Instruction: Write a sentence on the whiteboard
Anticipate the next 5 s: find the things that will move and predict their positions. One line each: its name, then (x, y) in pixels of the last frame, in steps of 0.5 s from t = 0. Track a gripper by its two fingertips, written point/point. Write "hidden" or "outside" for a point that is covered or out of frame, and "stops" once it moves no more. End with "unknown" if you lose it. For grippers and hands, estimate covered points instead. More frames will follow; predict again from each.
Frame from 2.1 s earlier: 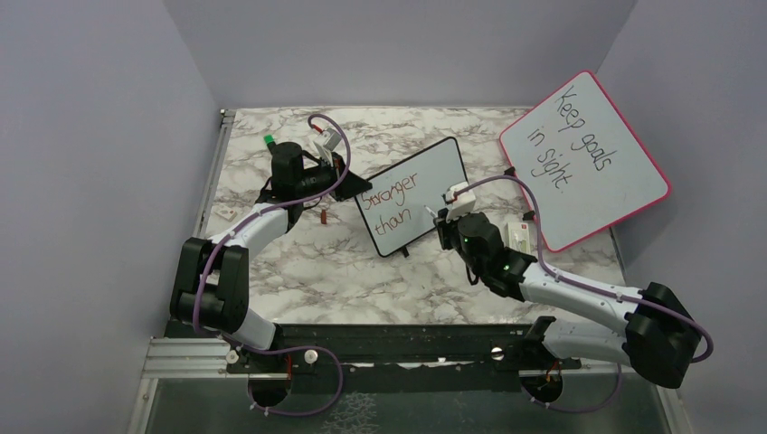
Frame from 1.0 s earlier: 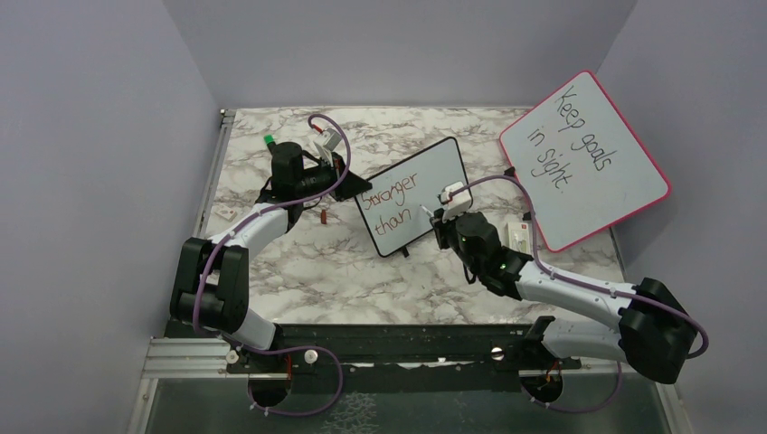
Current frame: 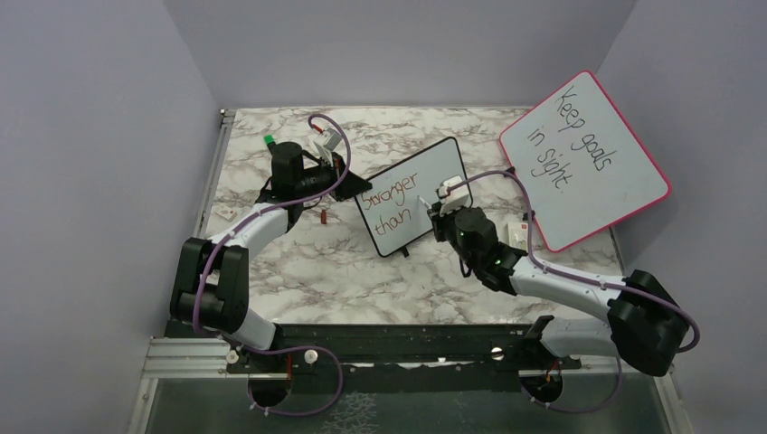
robot's right gripper: (430, 209)/(434, 207) (430, 208)/(433, 207) (433, 218)/(436, 217) (434, 219)/(437, 218) (434, 219)/(437, 217) (433, 214)/(436, 213) (436, 210)/(440, 209) (438, 213)/(441, 212) (435, 217)/(438, 216) (435, 219)/(438, 218) (445, 212)/(449, 211)

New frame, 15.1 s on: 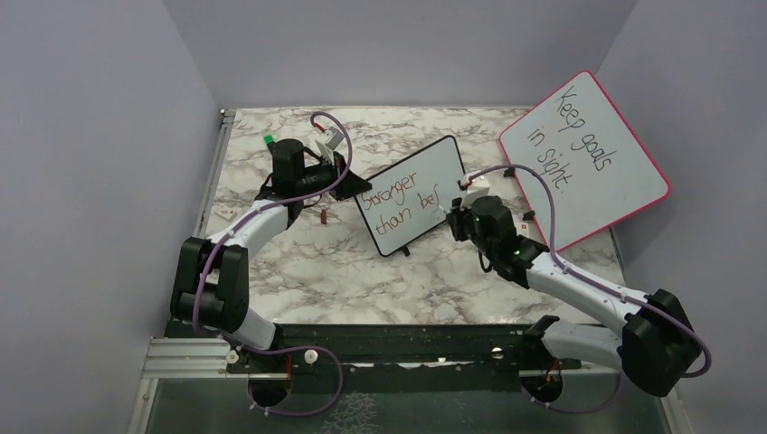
white marker pen: (448, 212) (446, 207) (445, 204) (445, 202) (446, 199) (450, 196) (453, 194) (451, 195) (449, 196) stops
robot's right gripper: (449, 214)/(452, 213) (447, 209)/(450, 208) (445, 206)/(449, 205) (445, 205)/(448, 204) (449, 202)/(452, 201) (452, 199)/(455, 198) (454, 197)/(458, 196) (453, 198)/(456, 197) (451, 200)/(454, 199) (449, 201)/(452, 200) (449, 206)/(453, 205)

